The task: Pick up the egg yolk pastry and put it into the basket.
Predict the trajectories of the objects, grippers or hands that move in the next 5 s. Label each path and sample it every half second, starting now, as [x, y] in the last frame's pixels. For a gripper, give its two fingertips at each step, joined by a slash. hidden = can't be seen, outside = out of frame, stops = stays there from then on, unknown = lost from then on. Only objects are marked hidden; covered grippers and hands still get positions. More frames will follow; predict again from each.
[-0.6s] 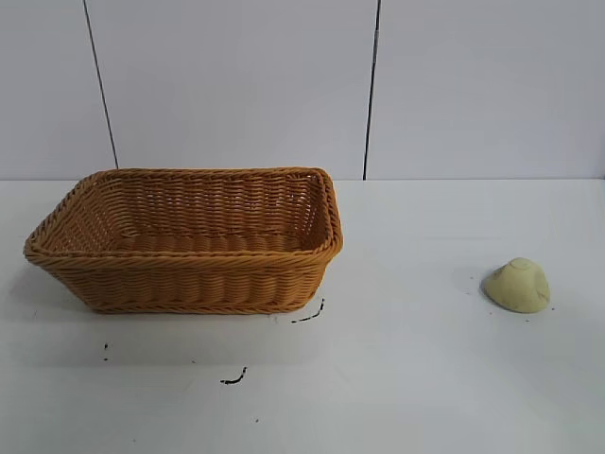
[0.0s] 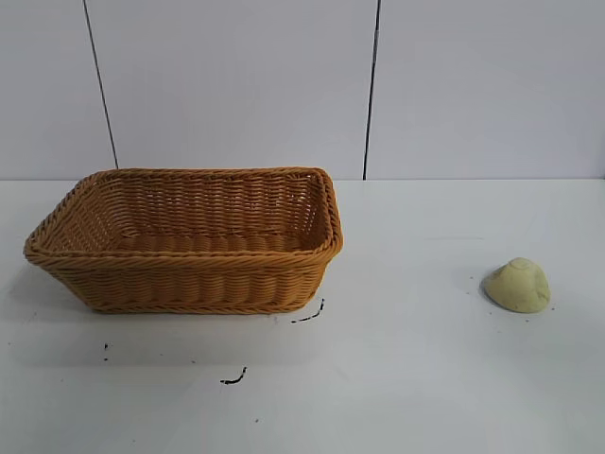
pale yellow egg yolk pastry: [518, 285] [518, 285] [518, 285] [518, 285] [518, 285] [518, 285] [519, 281] [522, 274] [535, 166] [522, 67] [362, 71]
robot's right gripper: outside outside [567, 116]/outside [507, 212]/[566, 212] [488, 269]/[543, 269] [486, 281]/[539, 281] [503, 280]/[523, 280] [509, 278]/[521, 278] [519, 163]/[532, 163] [504, 61]/[516, 62] [344, 72]/[355, 72]

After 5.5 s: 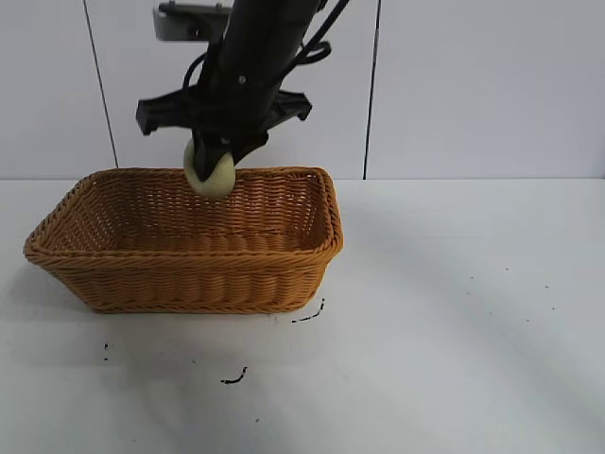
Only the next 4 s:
pale yellow egg yolk pastry: [209, 166] [208, 238] [207, 247] stops
robot's right gripper: [199, 168]/[209, 166] [197, 238]/[208, 235] [177, 192]/[228, 182] [225, 70]/[281, 70] [422, 78]/[472, 76] [517, 102]/[573, 102] [531, 72]/[590, 78] outside outside

